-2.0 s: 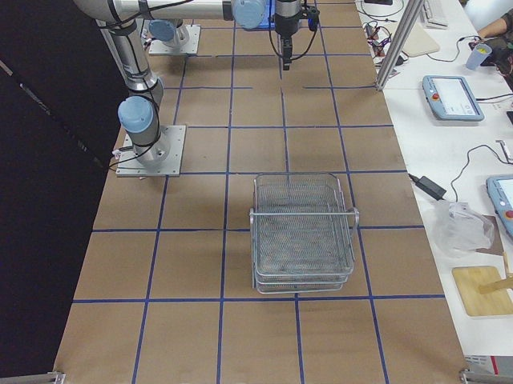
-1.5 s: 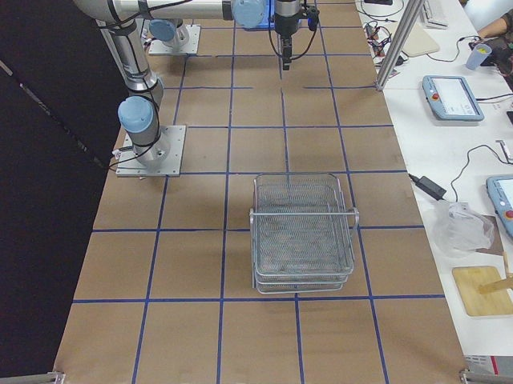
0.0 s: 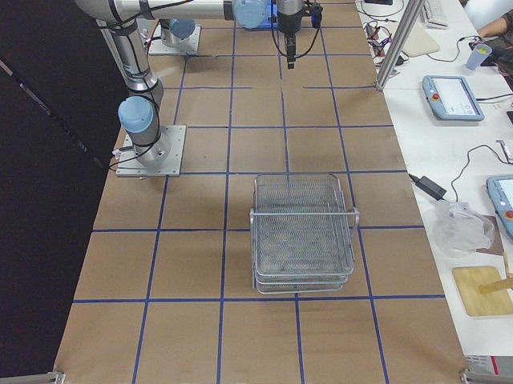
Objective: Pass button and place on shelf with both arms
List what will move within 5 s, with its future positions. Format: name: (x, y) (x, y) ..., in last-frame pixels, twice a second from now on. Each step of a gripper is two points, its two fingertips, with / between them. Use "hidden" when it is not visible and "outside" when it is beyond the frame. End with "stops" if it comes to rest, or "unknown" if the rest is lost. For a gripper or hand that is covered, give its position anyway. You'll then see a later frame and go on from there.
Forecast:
robot's left gripper: outside/(275, 7) (280, 11)/(272, 17) (277, 16)/(269, 21) (272, 17)/(265, 22) (273, 19)/(266, 23) (272, 21)/(267, 24) (277, 15)/(273, 18) (286, 9)/(281, 11) (292, 17)/(285, 17) (296, 26)/(288, 27) (290, 31)/(281, 30)
robot's right gripper: (289, 53)/(291, 69) (294, 64)/(295, 80) (290, 67)/(291, 83) (281, 61)/(282, 77) (284, 58)/(285, 74) (282, 53)/(289, 70) (279, 43)/(290, 60) (276, 30)/(295, 42) (274, 25)/(298, 27) (273, 29)/(296, 27) (269, 32)/(292, 31)

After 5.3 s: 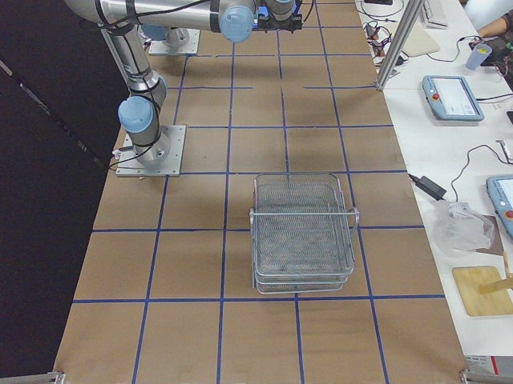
red push button: hidden hidden hidden hidden (275, 14) (275, 13) (275, 12) (275, 13) (278, 22) (286, 52) (300, 105)
robot's left gripper: (285, 33)/(275, 32) (284, 33)/(274, 32) (284, 31)/(274, 31) (281, 28)/(271, 27) (278, 27)/(268, 26) (277, 25)/(266, 25) (276, 25)/(266, 24) (282, 19)/(261, 19) (285, 14)/(264, 15) (285, 2)/(269, 6) outside
robot's right gripper: (268, 32)/(291, 33) (269, 27)/(293, 30) (264, 20)/(288, 23) (263, 18)/(286, 21) (264, 17)/(285, 19) (267, 18)/(283, 19) (270, 18)/(280, 18) (271, 17)/(280, 18) (272, 21)/(281, 22) (286, 54)/(295, 55) (297, 113)/(306, 115)

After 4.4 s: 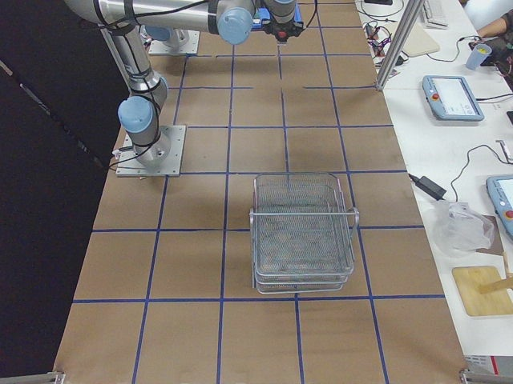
red push button: (282, 37) (296, 89) (299, 128) (296, 158) (293, 184) stops
robot's left gripper: (287, 7)/(269, 9) outside outside outside outside outside/(273, 0) outside stops
robot's right gripper: (279, 40)/(288, 41) (297, 97)/(306, 98) (289, 144)/(300, 147) (286, 174)/(296, 176) (289, 186)/(300, 189) (283, 179)/(310, 187) (284, 140)/(308, 152) (277, 83)/(295, 97) (270, 53)/(281, 68) (278, 50)/(281, 66) (278, 52)/(281, 67)

